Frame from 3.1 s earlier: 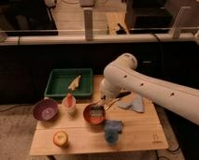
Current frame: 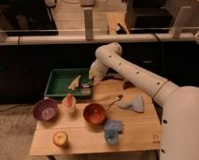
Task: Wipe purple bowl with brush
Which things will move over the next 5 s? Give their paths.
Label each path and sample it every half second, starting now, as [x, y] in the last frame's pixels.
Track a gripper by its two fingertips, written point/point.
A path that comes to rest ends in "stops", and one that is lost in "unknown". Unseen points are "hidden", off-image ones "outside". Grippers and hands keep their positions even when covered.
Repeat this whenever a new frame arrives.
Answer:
brush with black handle: [93, 84] [93, 84] [91, 84] [84, 86] [70, 89] [60, 94] [59, 96] [57, 98] [55, 100] [53, 102] [51, 104]
robot's right gripper: [91, 80]/[90, 79] [91, 80]/[90, 79] [90, 80]/[89, 79] [87, 80]/[86, 79] [69, 82]/[68, 81] [53, 89]/[51, 88] [37, 94]/[35, 93] [28, 98]/[26, 98] [27, 99]/[25, 99] [29, 101]/[27, 100] [31, 101]/[29, 101]

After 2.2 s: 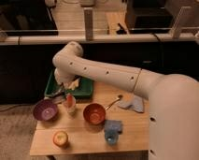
brush with black handle: [62, 93] [60, 95] [58, 97] [56, 99] [54, 100] [52, 102] [50, 104] [49, 106] [47, 108] [45, 110] [45, 111]
robot's right gripper: [62, 85]/[60, 84] [45, 92]/[43, 91] [32, 95]/[30, 95] [25, 100]/[23, 100] [28, 99]/[24, 99] [29, 101]/[27, 101] [32, 101]/[30, 101] [35, 102]/[33, 101] [37, 102]/[35, 102] [39, 103]/[37, 103] [41, 104]/[37, 103]

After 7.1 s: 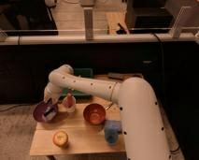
brush with black handle: [50, 110] [52, 109] [49, 109] [47, 107] [42, 107] [40, 111] [46, 113] [49, 112] [47, 110] [41, 108] [39, 112]
robot's right gripper: [47, 102]/[45, 102] [50, 102]/[47, 101] [45, 98]/[44, 98] [41, 96]/[40, 96] [37, 96]/[35, 96] [33, 101]/[32, 102] [40, 105]/[39, 105] [45, 102]/[44, 102] [40, 97]/[39, 97] [33, 97]/[32, 97] [31, 103]/[30, 103]

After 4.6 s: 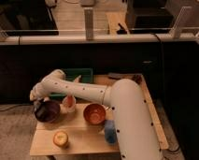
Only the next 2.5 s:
brush with black handle: [39, 108] [39, 113] [48, 114] [46, 114] [44, 113] [42, 113]
purple bowl: [47, 111] [46, 112] [45, 115] [46, 115] [47, 114] [48, 113]
robot's right gripper: [32, 99]/[30, 99] [33, 104]/[32, 104] [42, 106]/[41, 106] [46, 100]/[44, 100] [40, 97]/[39, 97] [35, 103]/[33, 103]

